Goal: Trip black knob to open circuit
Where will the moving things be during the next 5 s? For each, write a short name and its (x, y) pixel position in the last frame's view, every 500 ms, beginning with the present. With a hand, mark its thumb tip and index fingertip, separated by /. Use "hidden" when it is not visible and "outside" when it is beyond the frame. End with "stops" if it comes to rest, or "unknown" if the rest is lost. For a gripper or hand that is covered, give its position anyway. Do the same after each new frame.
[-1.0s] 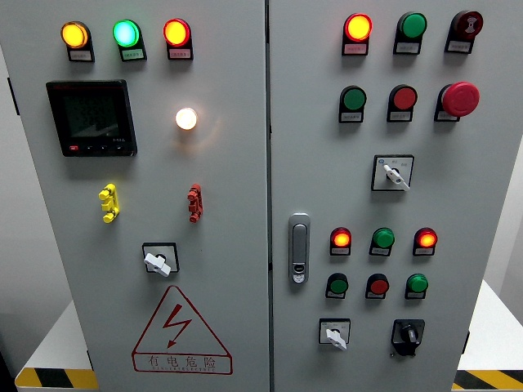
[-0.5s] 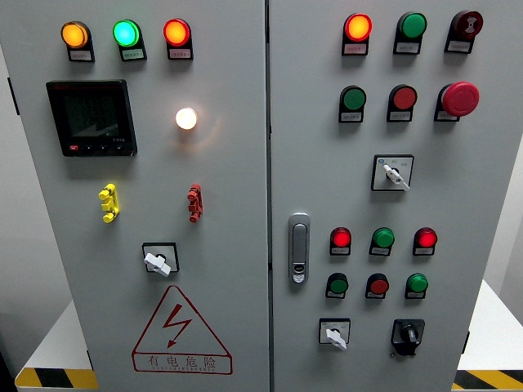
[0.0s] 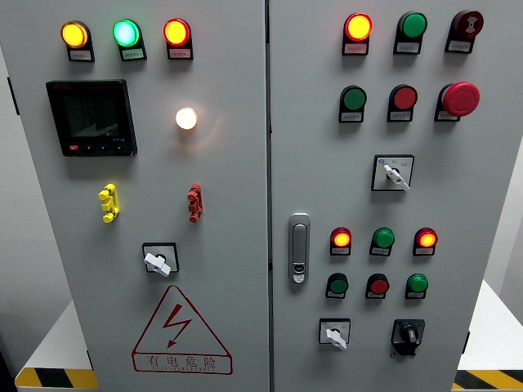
right robot hand: outside outside outside outside outside outside (440, 390)/(440, 385) (432, 390)/(432, 364) (425, 388)/(425, 356) (416, 381)/(418, 350) (410, 378)/(415, 347)

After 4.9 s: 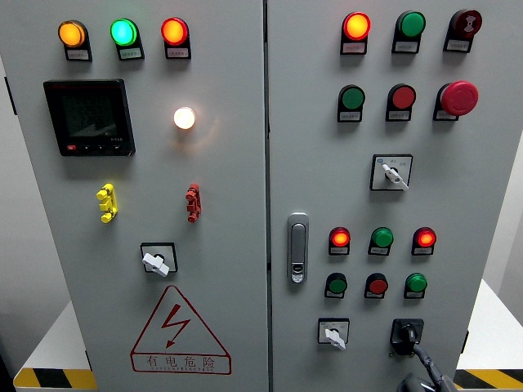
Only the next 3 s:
right robot hand: (411, 378)/(415, 347) (407, 379)/(413, 348) (402, 380)/(409, 351) (406, 380)/(412, 351) (415, 381)/(417, 350) (422, 387)/(422, 364) (426, 390)/(426, 376)

